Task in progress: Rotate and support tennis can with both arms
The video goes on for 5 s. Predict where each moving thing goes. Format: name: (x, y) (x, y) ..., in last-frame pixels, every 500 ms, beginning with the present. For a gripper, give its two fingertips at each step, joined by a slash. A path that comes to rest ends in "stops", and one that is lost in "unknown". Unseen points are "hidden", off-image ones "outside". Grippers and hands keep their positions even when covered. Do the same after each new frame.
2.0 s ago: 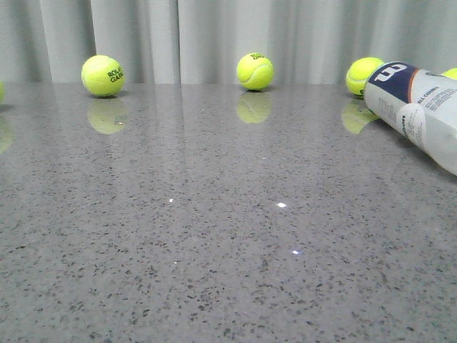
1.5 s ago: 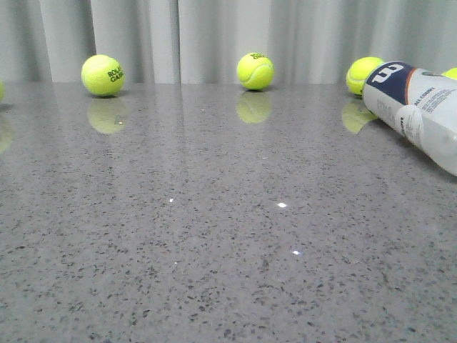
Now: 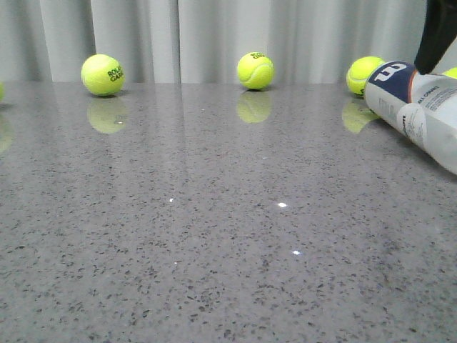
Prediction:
white and blue tennis can: (433, 116) (398, 83) (363, 49) (307, 88) (272, 113) (274, 118) (279, 129) (284, 139) (277, 127) (272, 120) (276, 127)
robot's right gripper: outside (436, 151)/outside (370, 91)/(402, 86) (308, 154)/(300, 128) (304, 171)/(295, 141) (308, 147)/(298, 116) (338, 42)/(338, 41) (361, 33)/(361, 33) outside outside outside

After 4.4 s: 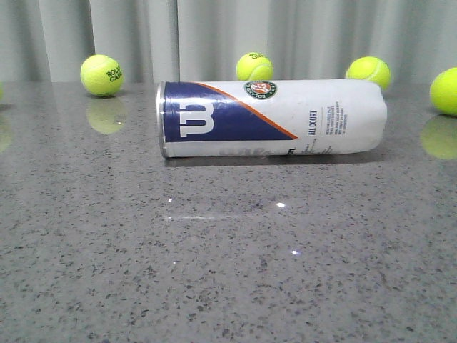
white and blue tennis can: (271, 118) (276, 126) (278, 129) (278, 129) (273, 120) (281, 124) (278, 103) (228, 44) (175, 22) (137, 35) (131, 41)
robot's left gripper: outside outside outside (26, 60)/(66, 16) (153, 95)/(174, 43) (217, 113)/(227, 77) (225, 77)/(226, 73) outside outside outside outside

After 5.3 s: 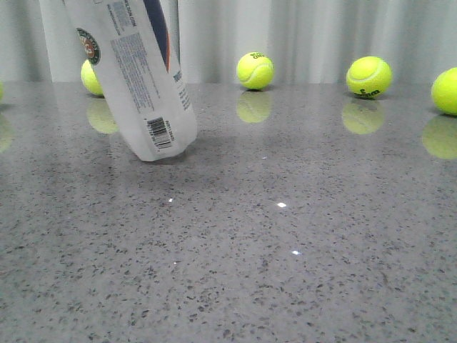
white and blue tennis can: (132, 44) (155, 43) stops

